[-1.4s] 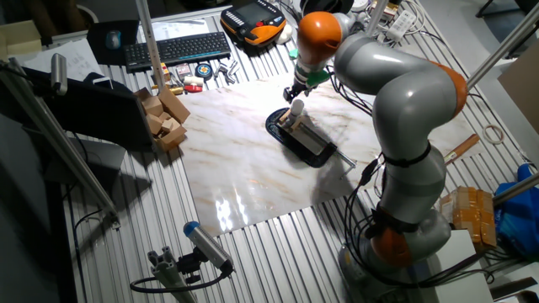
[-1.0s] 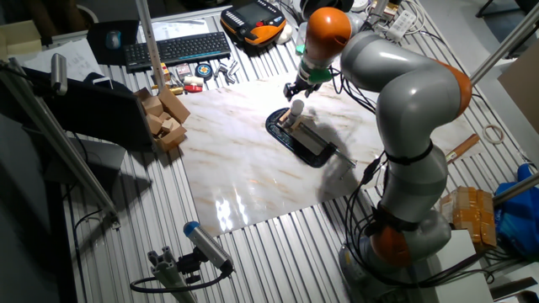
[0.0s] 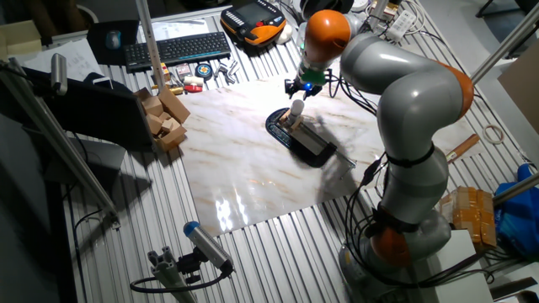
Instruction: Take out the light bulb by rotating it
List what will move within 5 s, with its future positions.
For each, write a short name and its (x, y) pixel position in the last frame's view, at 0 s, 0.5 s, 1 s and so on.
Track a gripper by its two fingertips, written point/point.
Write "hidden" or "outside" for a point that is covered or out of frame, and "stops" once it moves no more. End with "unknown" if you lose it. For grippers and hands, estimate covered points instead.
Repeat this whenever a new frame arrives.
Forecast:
gripper: (290, 97)/(302, 99) (290, 97)/(302, 100) (290, 96)/(302, 101) (291, 95)/(301, 102) (289, 93)/(302, 103) (290, 92)/(301, 104) (292, 92)/(300, 105) (293, 92)/(299, 106) (294, 89)/(298, 107) stops

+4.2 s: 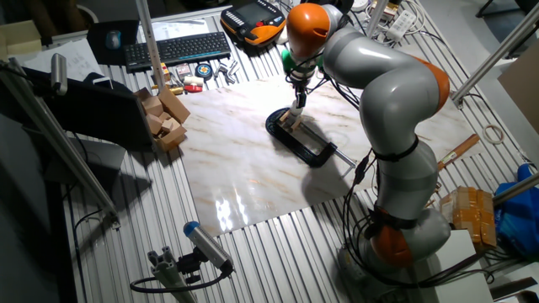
gripper: (295, 89)/(298, 107) (296, 89)/(296, 107) (299, 91)/(295, 108) (302, 94)/(294, 110) (305, 97)/(294, 112) stops

